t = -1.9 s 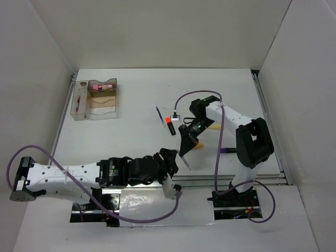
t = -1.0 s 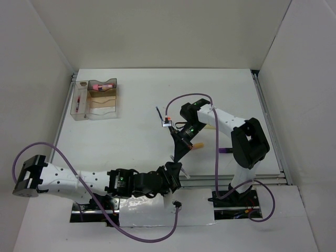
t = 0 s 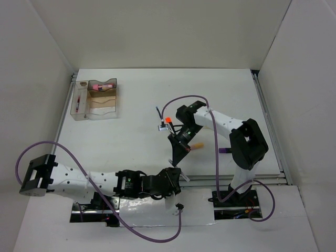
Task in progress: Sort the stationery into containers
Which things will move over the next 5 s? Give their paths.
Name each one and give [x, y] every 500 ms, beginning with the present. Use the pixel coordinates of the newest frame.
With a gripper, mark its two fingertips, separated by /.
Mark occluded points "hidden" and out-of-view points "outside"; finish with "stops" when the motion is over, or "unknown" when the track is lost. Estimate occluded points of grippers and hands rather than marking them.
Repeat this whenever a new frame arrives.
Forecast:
translucent purple pen: [179, 171] [177, 170] [154, 131] [110, 79] [77, 89] [80, 100] [81, 105] [80, 105] [80, 105] hidden hidden
dark blue pen: [161, 117] [161, 117] [161, 117] [161, 117] [161, 117] [161, 117] [161, 117] [161, 117] [161, 117] [160, 122] [159, 131]
robot's left gripper: [180, 171]/[179, 172] [179, 171]/[178, 172] [171, 143]/[171, 143] [98, 76]/[99, 76] [78, 89]/[78, 89] [79, 99]/[81, 99] [74, 95]/[86, 93] [71, 86]/[84, 85] [77, 97]/[90, 95] [79, 101]/[92, 99] [105, 101]/[115, 109]
robot's right gripper: [173, 165]/[173, 165] [176, 157]/[176, 153] [206, 124]/[212, 124] [213, 126]/[222, 126] [205, 133]/[214, 132] [198, 133]/[207, 130] [176, 125]/[186, 119] [158, 123]/[168, 117] [156, 120]/[164, 115] [160, 119]/[161, 119] [161, 131]/[161, 131]

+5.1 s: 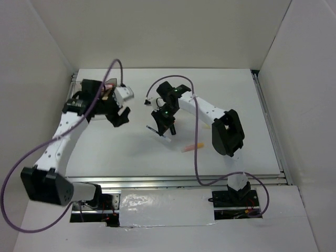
dark blue pen: [159, 133] [164, 151] [165, 159] [165, 161] [165, 159] [165, 149] [98, 94] [71, 91] [72, 99] [78, 103] [83, 106]
robot's left gripper: [121, 108]/[128, 120] [147, 139]/[146, 156] [152, 150]/[150, 161] [154, 154]/[152, 165] [153, 159]/[152, 160] [152, 153]/[152, 155] [95, 94]/[97, 94] [66, 98]/[67, 97] [73, 104]/[74, 104] [77, 105]/[78, 105] [76, 102]/[82, 101]
robot's right gripper: [161, 135]/[161, 135] [169, 156]/[169, 156] [169, 162]/[169, 162] [168, 162]/[168, 162] [168, 164]/[168, 162] [177, 131]/[182, 126] [202, 119]/[209, 119] [196, 127]/[202, 127] [196, 128]/[202, 128] [196, 128]/[202, 128] [193, 130]/[199, 130]

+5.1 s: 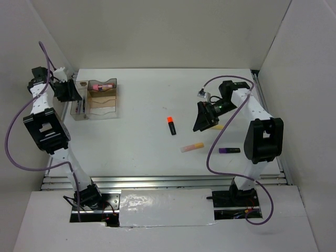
pastel orange highlighter: [192, 147] [192, 147] [192, 147] [192, 147] [192, 147] [192, 149] [189, 148] [176, 132] [169, 121] [164, 120] [160, 119]
robot's left gripper: [75, 99]/[81, 98] [92, 99]/[103, 104] [116, 111]/[124, 117] [118, 113]/[126, 120] [118, 113]/[126, 120] [115, 112]/[123, 119] [113, 115]/[121, 119] [123, 118]/[131, 118] [146, 113]/[153, 112] [151, 115]/[159, 114] [154, 117]/[160, 116]
robot's right gripper: [193, 130]/[200, 130] [201, 144]/[212, 138] [194, 152]/[201, 138] [193, 154]/[196, 139] [195, 153]/[196, 142] [196, 151]/[196, 147] [190, 151]/[191, 147] [175, 135]/[178, 134] [167, 128]/[170, 127] [162, 126]/[165, 125] [158, 125]/[161, 124]

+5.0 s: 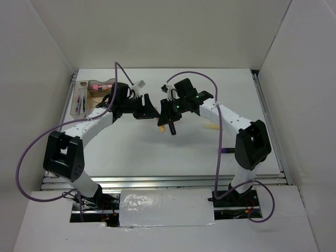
pastel orange highlighter: [160, 119] [140, 108] [116, 94] [96, 83] [99, 87] [100, 93] [101, 101] stops
yellow highlighter: [213, 127] [213, 127] [213, 127] [213, 127] [213, 127] [213, 127] [213, 127] [213, 127] [213, 127] [213, 128] [189, 119]
robot's left gripper: [154, 117]/[160, 116] [157, 116]/[159, 116] [118, 104]/[121, 104] [96, 79]/[98, 81] [99, 84]/[100, 86] [98, 84]/[103, 89] [96, 79]/[105, 86] [110, 82]/[119, 89] [112, 90]/[121, 96] [116, 95]/[124, 101] [126, 99]/[133, 102]
robot's right gripper: [158, 125]/[161, 124] [157, 126]/[160, 125] [173, 113]/[181, 113] [177, 115]/[185, 115] [180, 117]/[188, 117] [183, 117]/[194, 117] [197, 119]/[209, 112] [211, 134]/[217, 124] [211, 134]/[217, 123] [214, 131]/[214, 129] [192, 125]/[194, 123]

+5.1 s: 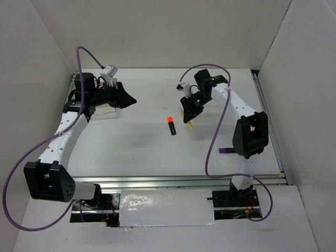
yellow highlighter: [186, 118] [167, 115] [161, 116] [160, 115] [151, 112] [121, 98] [100, 89] [100, 92] stops
robot's left gripper: [130, 98]/[136, 100] [150, 97]/[157, 98] [152, 108]/[159, 107] [157, 111]/[160, 111] [149, 109]/[150, 109] [110, 81]/[112, 83] [97, 84]/[99, 86] [98, 86]/[99, 88] [95, 76]/[103, 83] [123, 84]/[128, 92] [122, 88]/[129, 94]
robot's right gripper: [184, 122]/[187, 121] [161, 121]/[163, 120] [160, 121]/[163, 120] [158, 119]/[161, 118] [156, 118]/[168, 113] [182, 110]/[192, 109] [182, 113]/[192, 112] [182, 113]/[193, 113] [183, 114]/[194, 112] [185, 115]/[197, 114] [186, 117]/[198, 116]

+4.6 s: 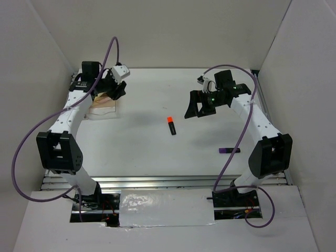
black highlighter with orange cap: [172, 126] [172, 126] [172, 126] [172, 126] [172, 126] [172, 126] [172, 126] [172, 126] [172, 126] [172, 126] [172, 133]
robot's left gripper: [121, 86]/[126, 93] [114, 85]/[122, 89] [94, 85]/[101, 86] [89, 84]/[96, 84] [94, 84]/[101, 84] [98, 86]/[104, 87] [99, 89]/[105, 90] [99, 62]/[106, 65] [114, 88]/[122, 92] [111, 92]/[119, 95] [112, 94]/[119, 97]
robot's right gripper: [185, 117]/[197, 115] [186, 117]/[198, 116] [186, 117]/[198, 116] [185, 118]/[197, 117] [185, 118]/[197, 118] [185, 118]/[197, 118] [185, 118]/[197, 118] [185, 118]/[197, 118] [169, 128]/[183, 124] [167, 132]/[179, 127] [172, 129]/[176, 128]

